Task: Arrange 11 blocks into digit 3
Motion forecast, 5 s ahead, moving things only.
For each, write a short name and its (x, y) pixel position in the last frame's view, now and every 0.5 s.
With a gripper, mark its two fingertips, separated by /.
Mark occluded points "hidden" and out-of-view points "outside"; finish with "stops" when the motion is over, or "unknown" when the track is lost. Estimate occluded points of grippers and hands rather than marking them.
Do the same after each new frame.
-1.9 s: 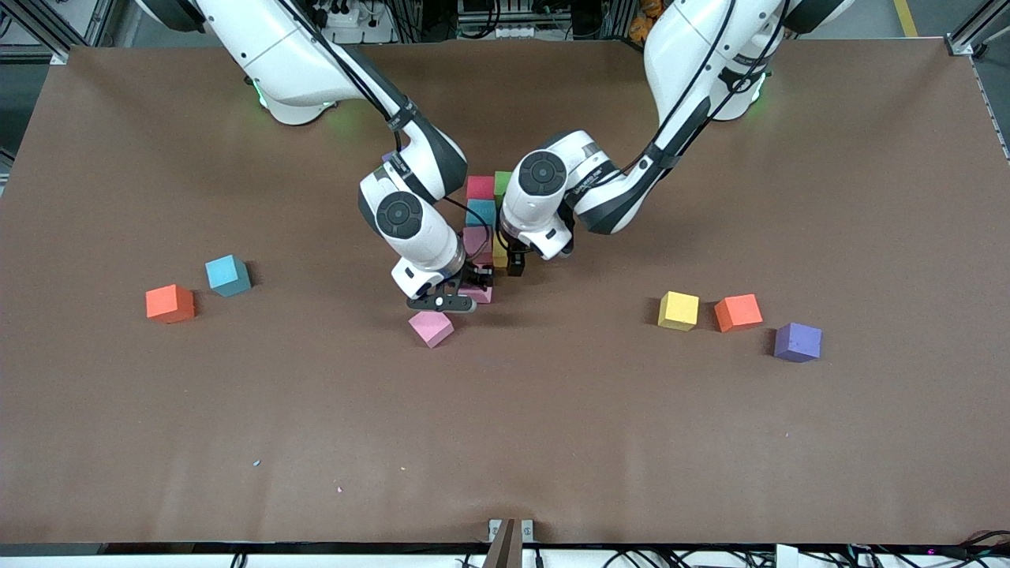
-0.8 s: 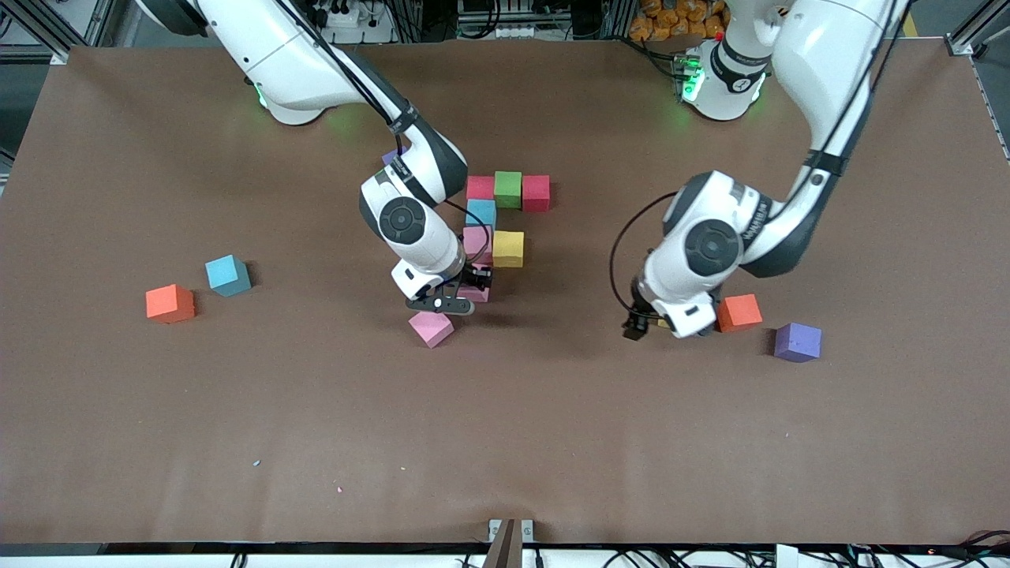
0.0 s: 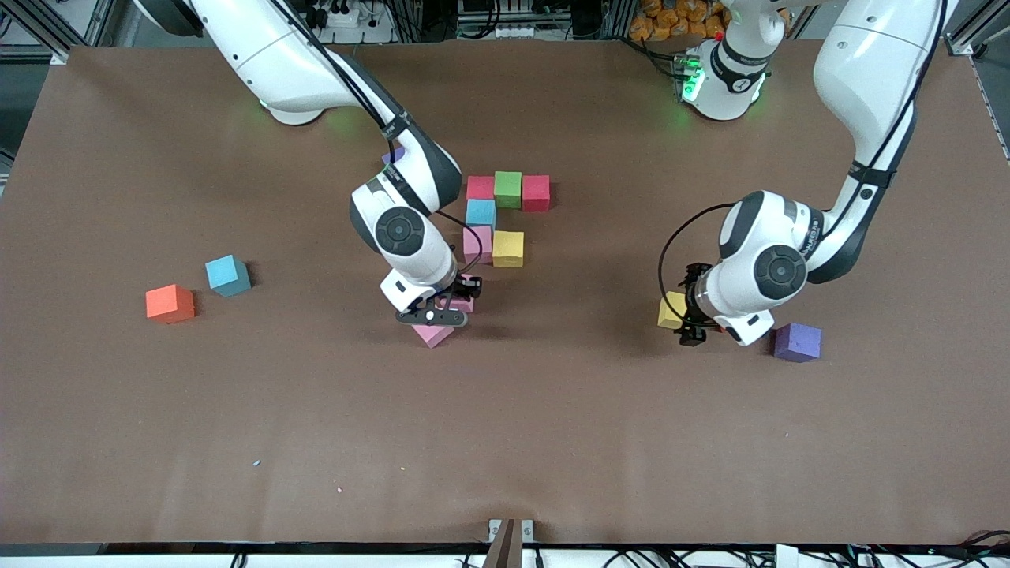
pink block: (459, 295) (471, 293) (472, 293) (472, 291) (474, 288) (475, 287) (476, 285) stops
yellow block: (679, 311) (679, 311) (678, 311) (675, 308) (664, 302) (616, 287) (585, 268) (569, 258) (557, 255) (552, 254) (549, 253)
robot's left gripper: (678, 332)/(681, 289) (685, 330)/(687, 289) (682, 326)/(687, 286) (677, 323)/(683, 287) (669, 317)/(671, 294) (619, 298)/(617, 276) (581, 275)/(578, 253) (568, 267)/(567, 245) (557, 267)/(556, 245) stops
robot's right gripper: (444, 297)/(467, 298) (460, 297)/(483, 297) (457, 294)/(480, 294) (459, 292)/(482, 292) (461, 291)/(484, 290) (462, 288)/(484, 288) (463, 286)/(485, 286) (464, 284)/(486, 283) stops

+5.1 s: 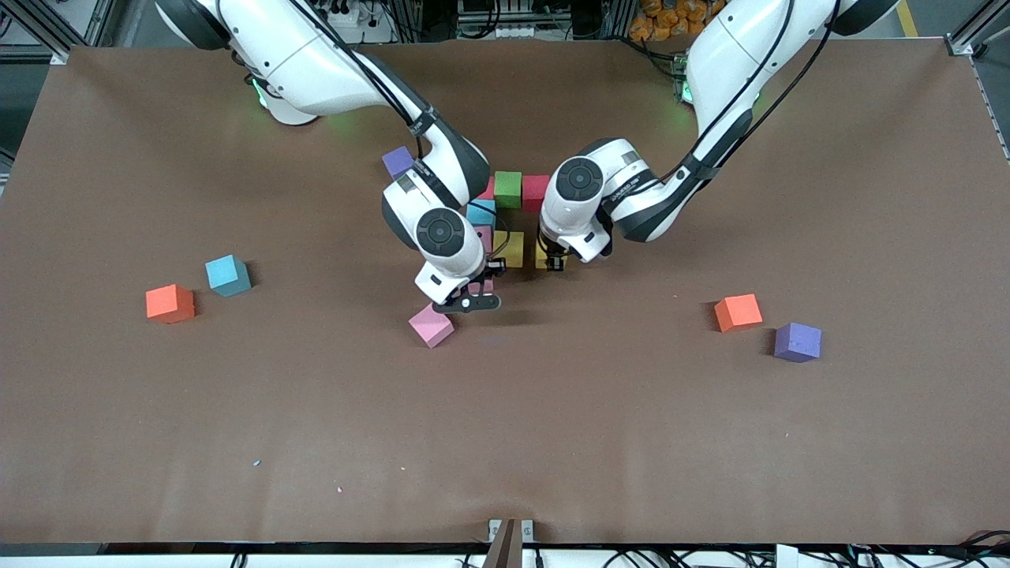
robot's left gripper: (550, 264)/(550, 242) (547, 265)/(546, 244) (542, 264)/(541, 243) (539, 263)/(538, 242) (538, 263)/(537, 241) (539, 270)/(539, 233) (542, 268)/(543, 230) (544, 269)/(546, 230) (570, 291)/(579, 248) (614, 309)/(635, 267) (659, 324)/(695, 291)
robot's right gripper: (465, 278)/(488, 276) (466, 277)/(488, 275) (467, 275)/(489, 273) (462, 272)/(494, 269) (457, 274)/(497, 271) (449, 280)/(490, 277) (422, 308)/(464, 294) (415, 335)/(452, 311) (417, 335)/(452, 310) (419, 333)/(453, 308) (424, 331)/(447, 315)

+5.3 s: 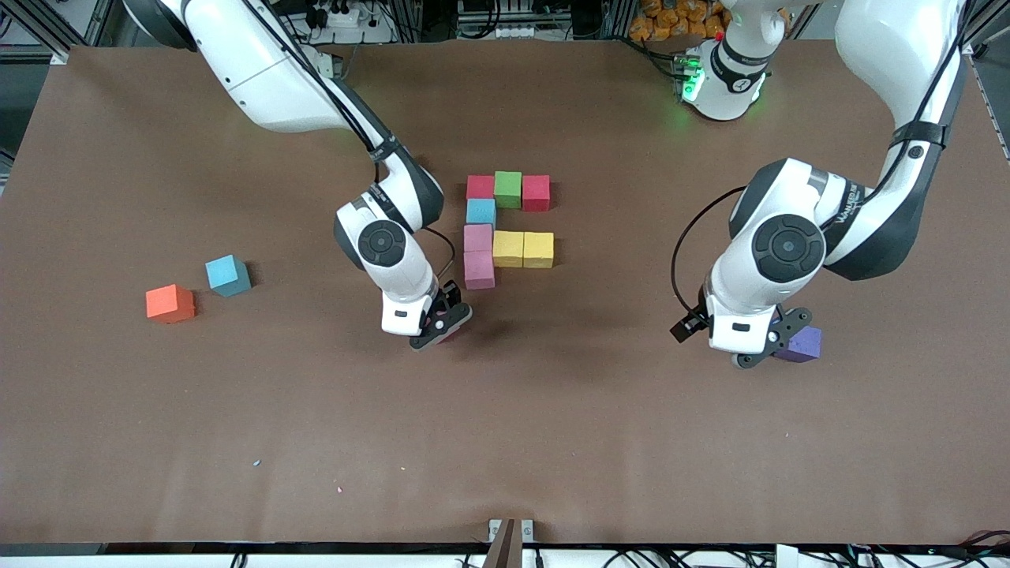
pink block: (434, 322) (444, 321) (454, 319) (467, 318) (476, 314) (479, 311) (478, 308) stops
orange block: (737, 312) (737, 312) (737, 312) (737, 312) (737, 312) (737, 312) (737, 312) (737, 312) (735, 313) (728, 314) (690, 314)
robot's left gripper: (684, 331)/(722, 300) (709, 331)/(754, 310) (745, 335)/(794, 324) (738, 334)/(785, 326) (745, 335)/(790, 327) (735, 330)/(779, 323) (728, 324)/(770, 318) (725, 322)/(767, 316) (723, 322)/(762, 316) (727, 323)/(752, 317) (687, 329)/(707, 313)
robot's right gripper: (425, 331)/(448, 315) (423, 334)/(449, 325) (430, 327)/(456, 326) (454, 318)/(480, 318) (465, 312)/(490, 312) (463, 315)/(488, 314) (463, 315)/(489, 315) (465, 307)/(490, 306) stops

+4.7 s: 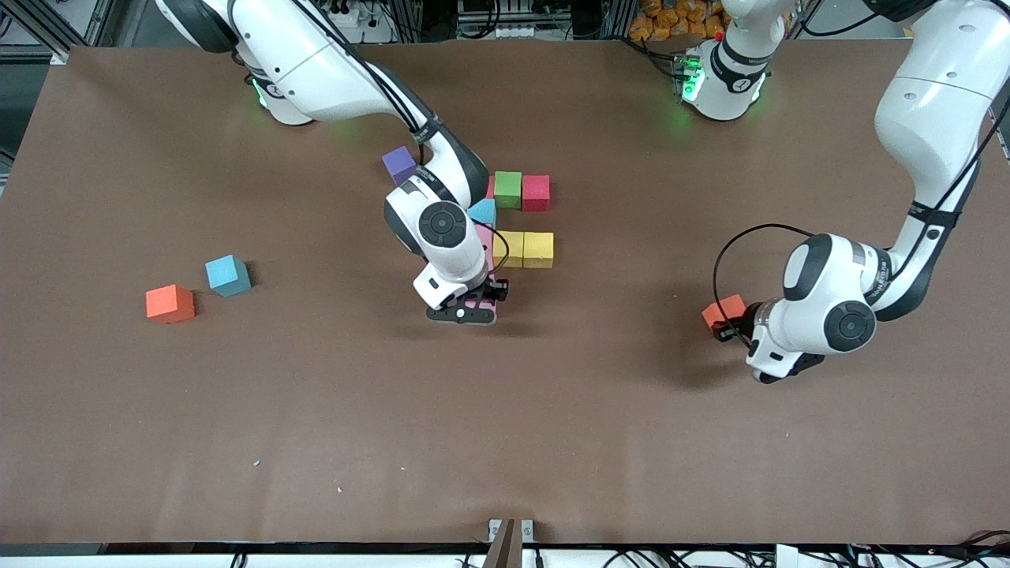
orange block: (726, 314) (671, 312) (621, 310) (596, 317) (580, 319) (561, 319) (538, 319) (523, 318) (514, 316) stops
robot's left gripper: (717, 327)/(740, 317) (670, 329)/(688, 310) (623, 326)/(633, 301) (601, 332)/(603, 305) (584, 333)/(584, 306) (566, 333)/(566, 306) (543, 333)/(543, 307) (528, 330)/(528, 304) (521, 329)/(522, 303) stops
robot's right gripper: (466, 301)/(491, 302) (466, 301)/(491, 302) (465, 300)/(491, 302) (448, 302)/(489, 306) (443, 303)/(484, 307) (436, 312)/(478, 314) (413, 325)/(456, 324) (393, 335)/(436, 332) (386, 342)/(429, 338) (396, 339)/(437, 336) (413, 331)/(454, 330)

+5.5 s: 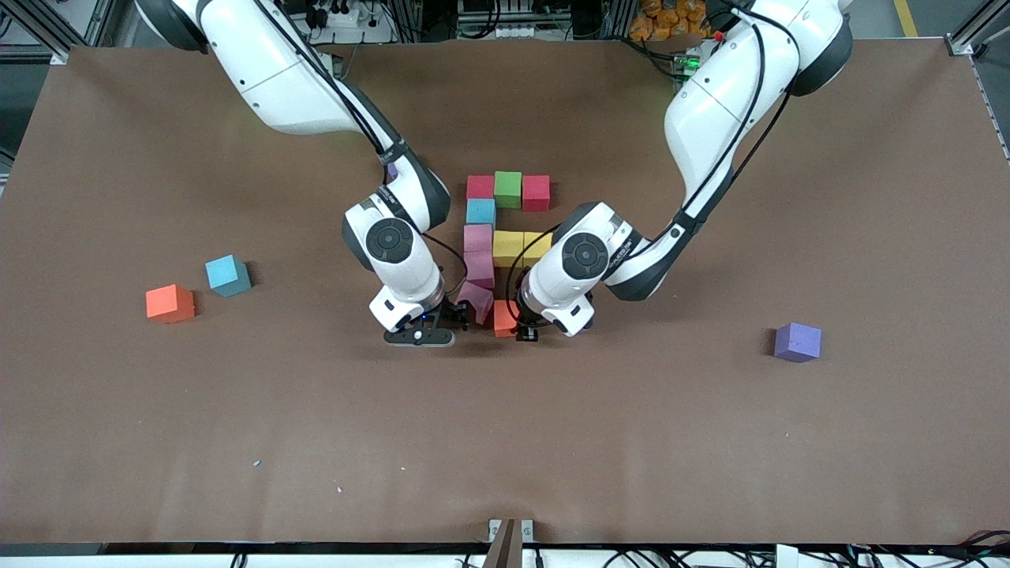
robot's left gripper: (515, 331)/(514, 306) (515, 333)/(514, 308) (515, 333)/(513, 308) (514, 333)/(513, 308) (508, 328)/(508, 303) (512, 324)/(512, 300) (509, 320)/(509, 296) (511, 317)/(511, 292) (510, 315)/(511, 291) (510, 314)/(510, 289) (513, 318)/(515, 279)
robot's right gripper: (422, 328)/(463, 328) (431, 323)/(471, 324) (431, 324)/(472, 325) (419, 334)/(461, 334) (360, 325)/(406, 319) (247, 308)/(298, 299) (115, 267)/(170, 255) (0, 177)/(69, 168) outside/(25, 148) outside/(23, 119) outside/(30, 131)

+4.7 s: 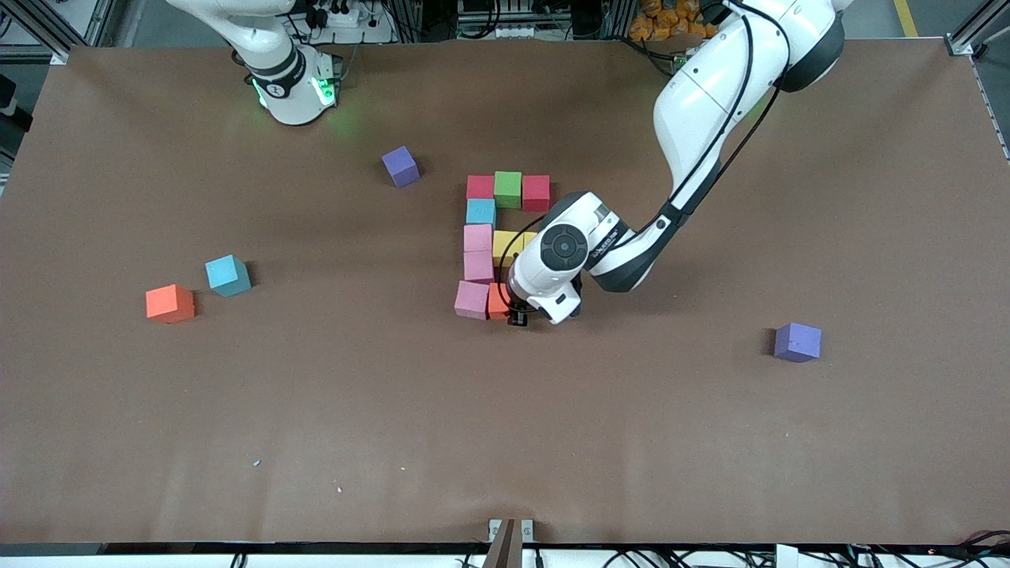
robot's left gripper: (510, 314)/(510, 289) (514, 320)/(515, 280) (521, 309)/(524, 266) (587, 329)/(601, 284) (692, 328)/(725, 292) (792, 317)/(833, 296) (805, 325)/(849, 314) (798, 344)/(840, 337) (791, 343)/(835, 340) (783, 337)/(826, 341) (780, 338)/(823, 343)
robot's right gripper: outside/(29, 127) outside/(31, 136) outside/(53, 155) outside/(54, 169) outside/(62, 186) outside/(66, 190) (4, 191)/(79, 189) (17, 189)/(91, 186) stops

